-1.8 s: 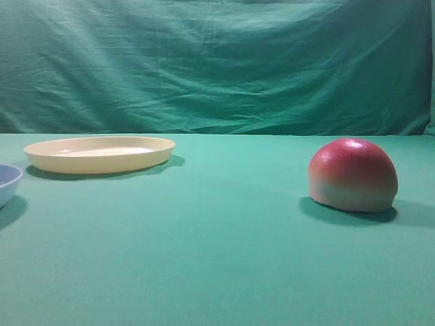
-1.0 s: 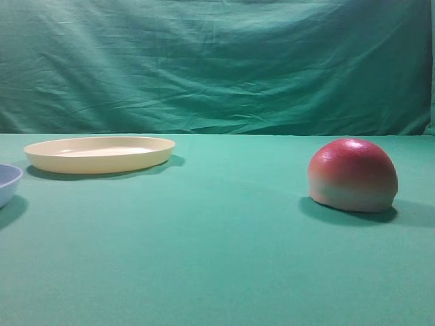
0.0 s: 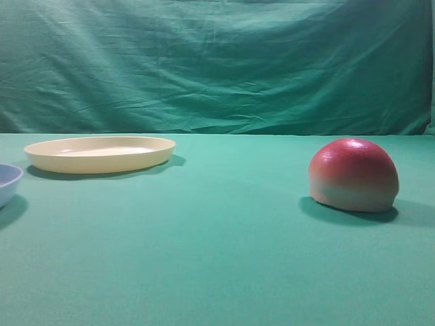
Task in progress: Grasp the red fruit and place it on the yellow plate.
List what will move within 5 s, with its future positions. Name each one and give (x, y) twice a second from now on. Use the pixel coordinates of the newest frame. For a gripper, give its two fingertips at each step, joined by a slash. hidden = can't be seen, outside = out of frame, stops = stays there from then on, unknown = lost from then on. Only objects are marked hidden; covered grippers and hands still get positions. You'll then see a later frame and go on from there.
red fruit: (353, 175) (353, 175) (353, 175) (353, 175) (353, 175) (353, 175) (353, 175) (364, 172) (267, 150) (166, 128) (103, 127)
black robot gripper: outside outside outside outside (376, 97)/(434, 103) (338, 93)/(390, 98) (322, 173)/(381, 157) (325, 196)/(382, 177) (234, 168)/(285, 153) (138, 138)/(183, 128) (75, 132)/(121, 122)

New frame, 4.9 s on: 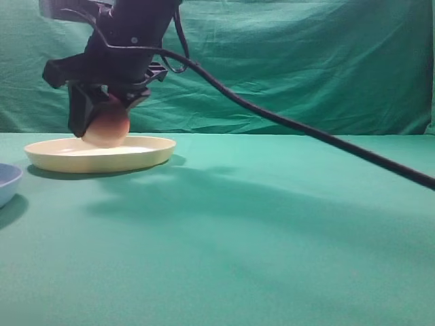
red fruit: (104, 125) (96, 139) stops
black robot gripper: (77, 133)/(120, 124) (68, 125)/(124, 109) outside outside outside outside outside outside outside outside outside

